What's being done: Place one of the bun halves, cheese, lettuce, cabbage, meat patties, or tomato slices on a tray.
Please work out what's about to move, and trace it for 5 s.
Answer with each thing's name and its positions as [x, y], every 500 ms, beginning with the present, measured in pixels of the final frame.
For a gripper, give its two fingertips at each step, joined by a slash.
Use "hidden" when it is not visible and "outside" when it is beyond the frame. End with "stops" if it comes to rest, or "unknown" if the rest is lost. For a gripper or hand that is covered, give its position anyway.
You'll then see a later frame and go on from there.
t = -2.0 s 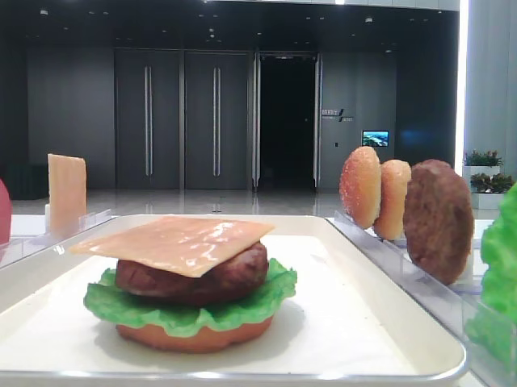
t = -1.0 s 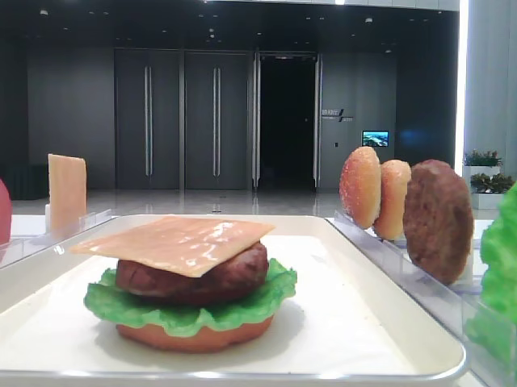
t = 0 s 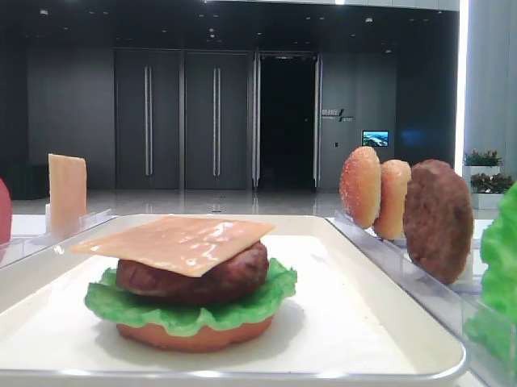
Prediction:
robot's right gripper: outside [499, 77]/outside [482, 85]/outside [404, 84]/[440, 89] [362, 86]/[398, 93] [353, 118]/[389, 125] [343, 139]/[379, 144] [342, 140]/[378, 146] [342, 139]/[377, 145] [337, 165]/[373, 172] [333, 178]/[367, 184]

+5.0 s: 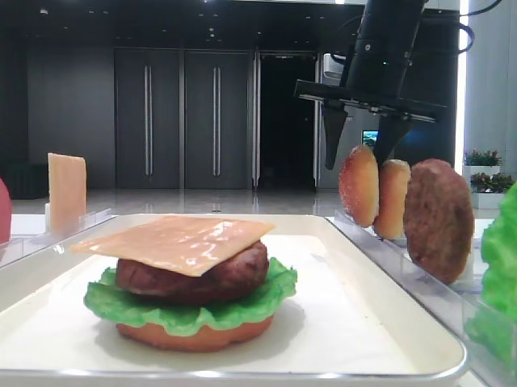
sesame top bun half: [359, 186] [354, 169] [350, 152] [345, 119] [300, 64] [292, 69] [237, 45] [156, 51] [133, 131] [165, 172] [160, 165]
robot's right gripper: [334, 178]/[366, 183] [340, 180]/[362, 183] [336, 139]/[359, 144] [325, 100]/[347, 105] [270, 42]/[295, 51] [257, 55]/[286, 63] outside/[232, 17] [115, 8]/[147, 48] [107, 106]/[139, 140] [143, 133]/[172, 166] [142, 132]/[171, 165]

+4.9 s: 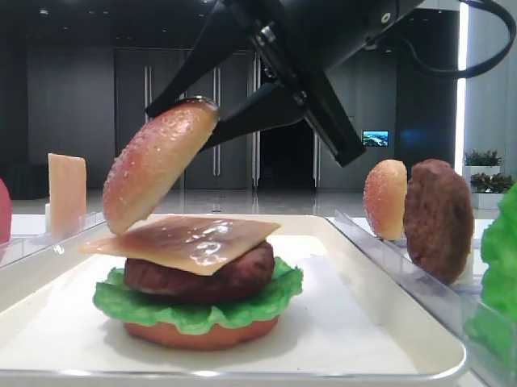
sesame top bun half: [160, 164] [162, 168] [164, 173] [168, 179] [183, 192] [198, 209] [203, 219] stops
robot's right gripper: [142, 132]/[171, 165] [144, 135]/[173, 168] [145, 139]/[176, 172] [140, 133]/[183, 179] [138, 136]/[201, 199] [172, 164]/[240, 217] [205, 106]/[270, 153] [263, 58]/[322, 88] [416, 68]/[474, 85] outside outside

